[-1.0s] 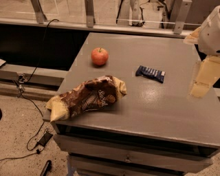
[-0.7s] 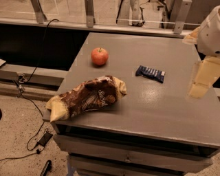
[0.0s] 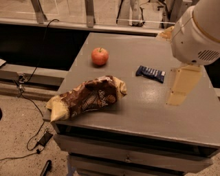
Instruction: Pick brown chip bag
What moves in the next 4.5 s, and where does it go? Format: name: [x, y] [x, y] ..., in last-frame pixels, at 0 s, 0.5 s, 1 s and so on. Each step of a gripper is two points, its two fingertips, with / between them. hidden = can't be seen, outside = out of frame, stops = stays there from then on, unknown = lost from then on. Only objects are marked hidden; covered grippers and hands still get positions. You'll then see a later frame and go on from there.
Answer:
brown chip bag: [87, 98] [87, 98] [87, 98] [87, 98] [88, 98] [88, 100] [88, 101] [90, 98] [97, 93] [101, 63]
robot gripper with yellow fingers: [173, 105]/[158, 36] [157, 106]/[139, 41] [141, 108]/[119, 45] [127, 110]/[104, 52] [117, 111]/[97, 64] [111, 97]/[103, 79] [108, 90]/[106, 86] [108, 85]/[107, 81] [111, 74]/[110, 70] [115, 39]/[114, 36]

